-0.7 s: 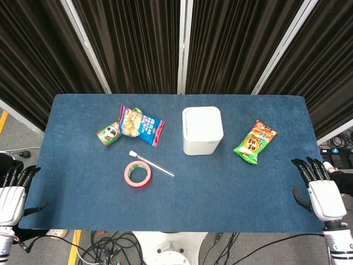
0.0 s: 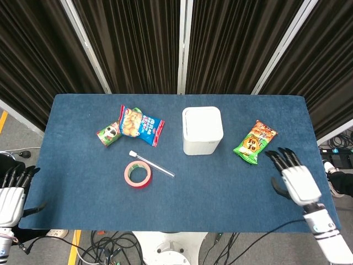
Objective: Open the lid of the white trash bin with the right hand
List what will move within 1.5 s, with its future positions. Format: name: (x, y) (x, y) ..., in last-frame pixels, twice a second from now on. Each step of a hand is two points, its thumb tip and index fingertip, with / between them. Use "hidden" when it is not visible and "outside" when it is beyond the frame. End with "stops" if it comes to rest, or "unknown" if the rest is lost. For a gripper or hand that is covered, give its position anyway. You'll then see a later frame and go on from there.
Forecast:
right robot hand: (272, 178)/(265, 152) (225, 154)/(213, 134) (217, 146)/(205, 127) (226, 145)/(213, 123)

